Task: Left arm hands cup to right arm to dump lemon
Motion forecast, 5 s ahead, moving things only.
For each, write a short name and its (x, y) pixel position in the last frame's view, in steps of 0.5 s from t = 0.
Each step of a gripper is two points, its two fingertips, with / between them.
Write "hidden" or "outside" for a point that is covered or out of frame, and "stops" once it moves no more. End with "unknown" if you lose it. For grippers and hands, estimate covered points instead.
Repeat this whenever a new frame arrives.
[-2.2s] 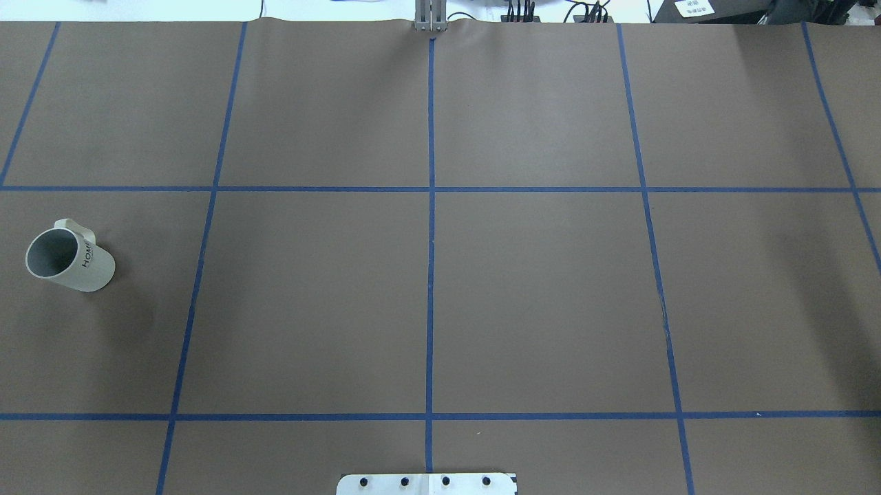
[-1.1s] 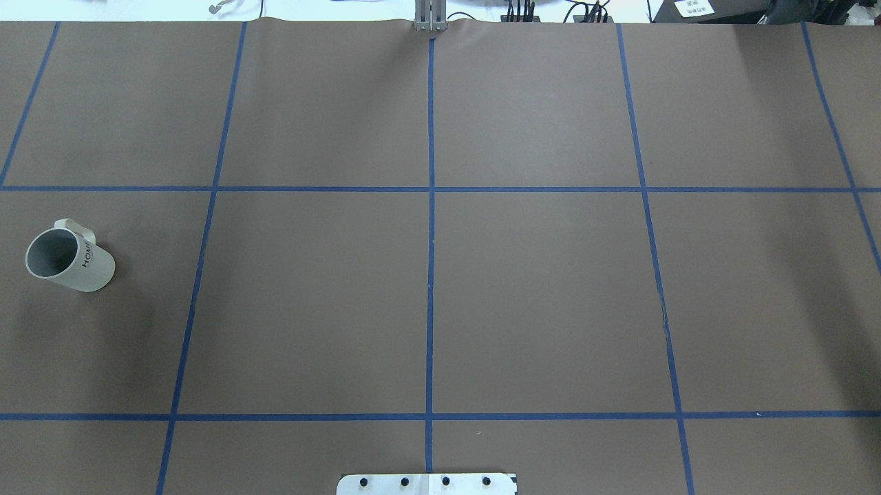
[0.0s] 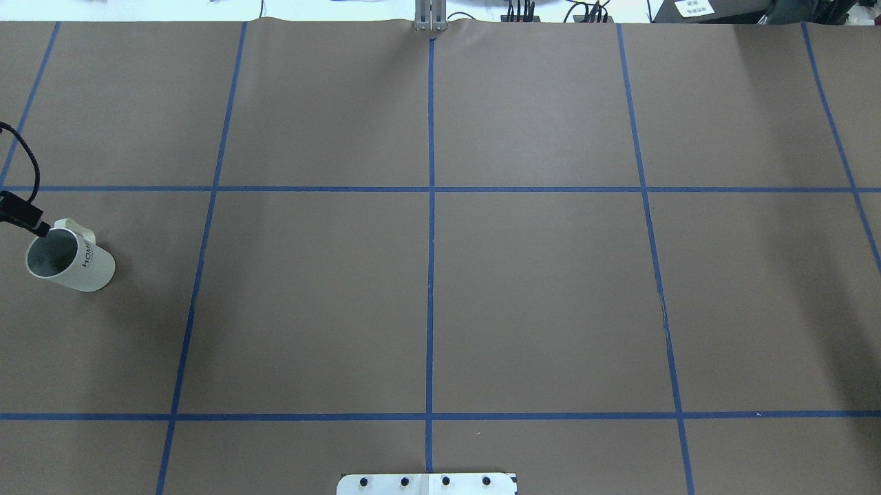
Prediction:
white mug: (70, 257) (70, 257) (114, 230) (163, 199) (282, 175) (381, 155) (430, 146) (453, 134) (461, 119) stops
lemon slice: hidden hidden hidden hidden hidden (385, 150) (433, 141) (457, 129) (466, 113) (469, 103) (473, 107)
robot's left gripper: outside/(45, 232) (20, 243)/(52, 249) (55, 241)/(57, 241) (131, 200)/(133, 200) (252, 177)/(254, 176) (358, 156)/(360, 155) (403, 149)/(405, 148) (434, 134)/(436, 133) (438, 118)/(440, 117) stops
robot's right gripper: outside outside outside outside (828, 173)/(865, 156) (738, 117)/(782, 98) (638, 116)/(689, 97) (552, 143)/(607, 126) (497, 194)/(555, 175) (468, 224)/(526, 208) (454, 226)/(511, 213)

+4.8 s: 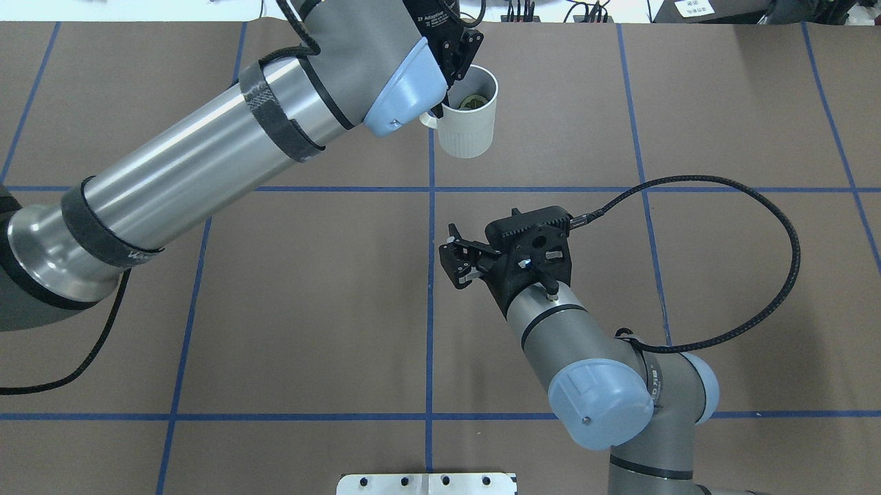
white mug: (465, 113) (468, 119) (476, 138) (477, 148) (480, 159) (486, 169) (492, 179) (496, 185) (497, 187) (515, 186) (580, 181)
lemon slice: (471, 104) (475, 111) (483, 131) (483, 141) (486, 152) (492, 162) (499, 173) (503, 180) (504, 182) (522, 181) (585, 181)
robot's left gripper: (440, 114)/(442, 113) (443, 120)/(445, 119) (452, 140)/(454, 139) (450, 150)/(452, 149) (453, 161)/(456, 160) (461, 176)/(463, 175) (467, 185)/(469, 184) (471, 188)/(473, 187) (471, 191)/(475, 189) (451, 172)/(497, 148) (415, 116)/(481, 77)
robot's right gripper: (454, 229)/(511, 215) (457, 217)/(515, 204) (455, 211)/(514, 197) (458, 203)/(518, 190) (458, 200)/(520, 187) (460, 198)/(521, 185) (461, 198)/(522, 185) (462, 198)/(522, 186) (463, 197)/(520, 186) (465, 196)/(519, 185) (498, 190)/(551, 183)

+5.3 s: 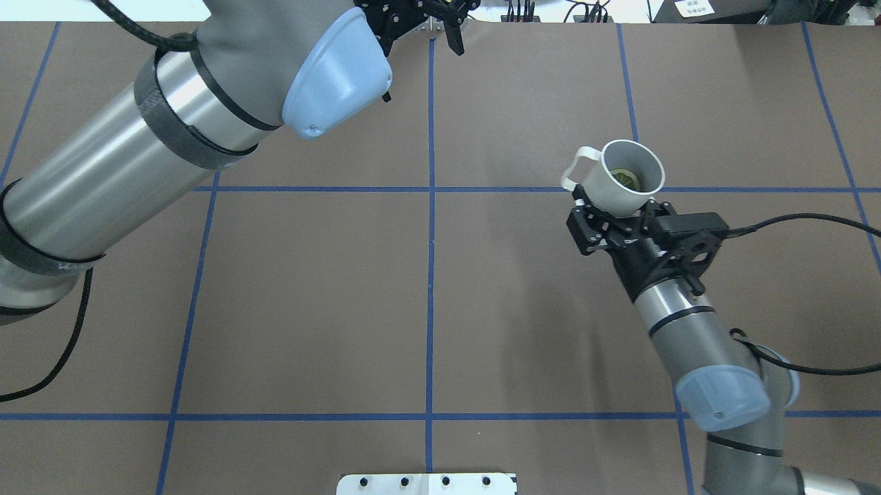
white mug: (619, 179) (811, 178) hidden hidden hidden hidden hidden hidden hidden hidden hidden
robot's left gripper: (388, 96)/(454, 55) (367, 101)/(434, 60) (344, 122)/(409, 85) (335, 145)/(399, 112) (335, 146)/(400, 112) (335, 145)/(400, 112) (334, 144)/(400, 110) (332, 143)/(398, 108) (331, 141)/(397, 106) (331, 132)/(399, 97) (333, 123)/(403, 87)
robot's right gripper: (583, 188)/(632, 185) (763, 184)/(808, 184) outside outside outside outside outside outside outside outside outside

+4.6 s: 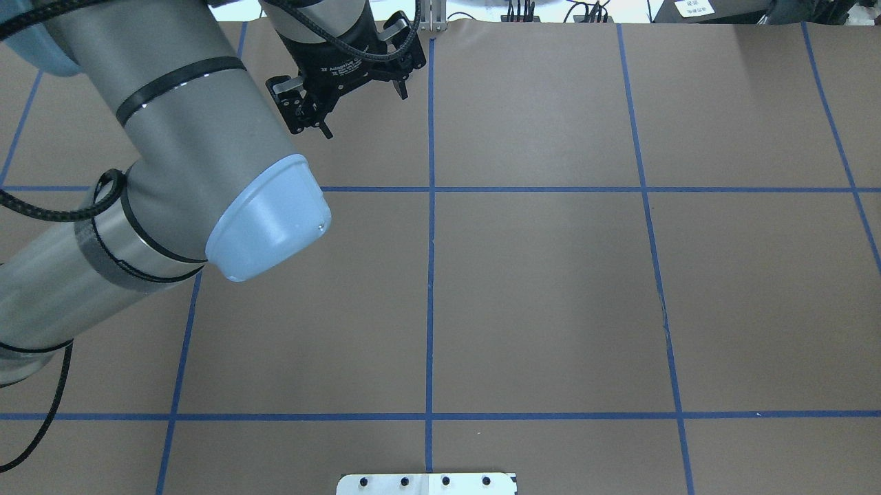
white mug: hidden hidden hidden hidden hidden hidden (772, 143) (647, 137) (530, 156) (474, 172) (465, 182)
robot's left gripper: (331, 130)/(399, 94) (334, 121)/(404, 85) (334, 120)/(404, 84) (338, 117)/(410, 80) (345, 124)/(417, 88) (347, 127)/(420, 90) (343, 128)/(416, 91) (359, 153)/(432, 119) (390, 180)/(456, 152) (410, 172)/(466, 158) (405, 172)/(471, 158)
robot's right gripper: outside outside outside outside outside outside (775, 142)/(788, 161) (609, 139)/(642, 148) (491, 163)/(536, 168) (441, 178)/(491, 180) (434, 188)/(486, 190)

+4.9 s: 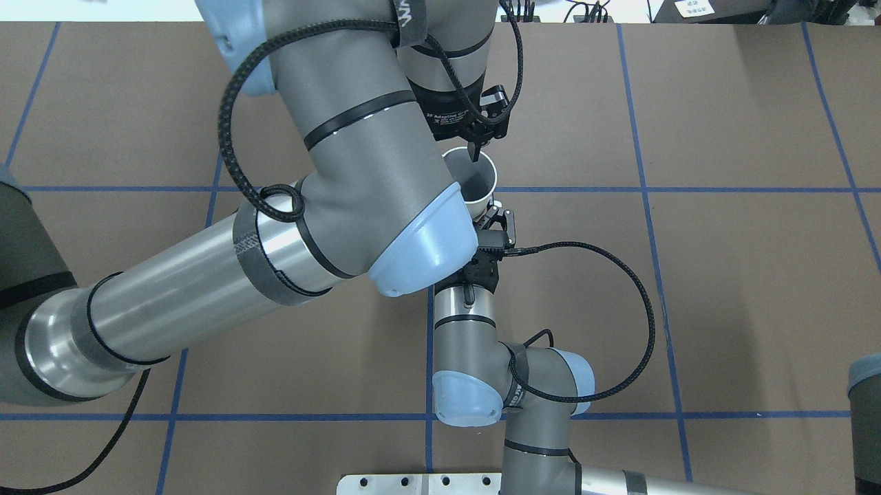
white mug: (465, 182) (465, 184) (464, 184) (465, 184) (466, 184) (468, 183) (470, 169) (432, 137) (311, 156) (181, 193) (113, 227)
robot's left gripper: (405, 171)/(469, 157) (409, 175)/(472, 161) (414, 185)/(461, 173) (420, 186)/(452, 178) (427, 185)/(446, 180) (437, 181)/(440, 180) (440, 162)/(443, 161) (418, 119)/(421, 118) (277, 148)/(281, 147) (143, 184)/(146, 184) (73, 220)/(76, 220)
robot's right gripper: (435, 187)/(486, 189) (434, 189)/(486, 191) (431, 185)/(484, 187) (432, 184)/(485, 185) (433, 184)/(486, 185) (438, 188)/(492, 189) (449, 203)/(506, 203) (462, 214)/(515, 214) (510, 177)/(560, 174) (625, 147)/(674, 138) (767, 139)/(815, 122)

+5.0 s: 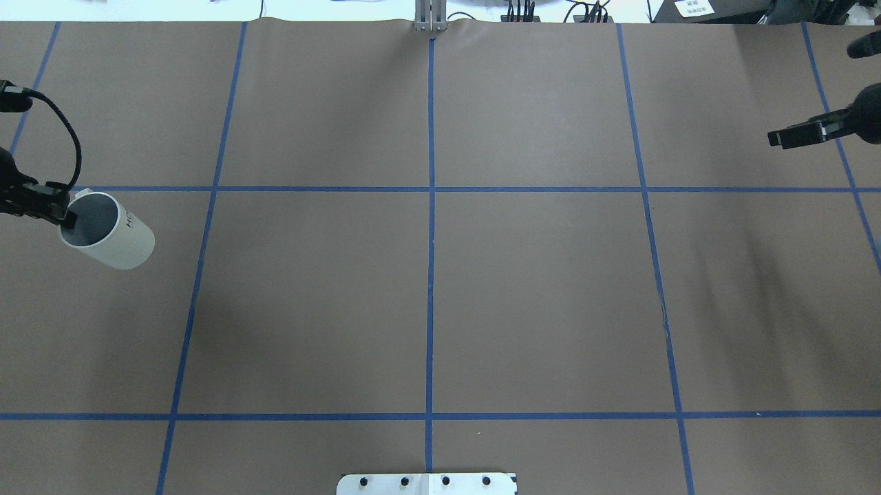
white mug: (107, 230) (81, 243) (69, 254) (64, 263) stops
robot's left gripper: (70, 222)/(72, 222) (38, 238)/(41, 238) (32, 247)/(35, 247) (24, 247)/(41, 247) outside/(14, 207) outside outside outside outside stops
robot's right gripper: (775, 142)/(822, 125) (836, 168)/(880, 154) (842, 167)/outside (843, 166)/outside (872, 166)/outside outside outside outside outside stops

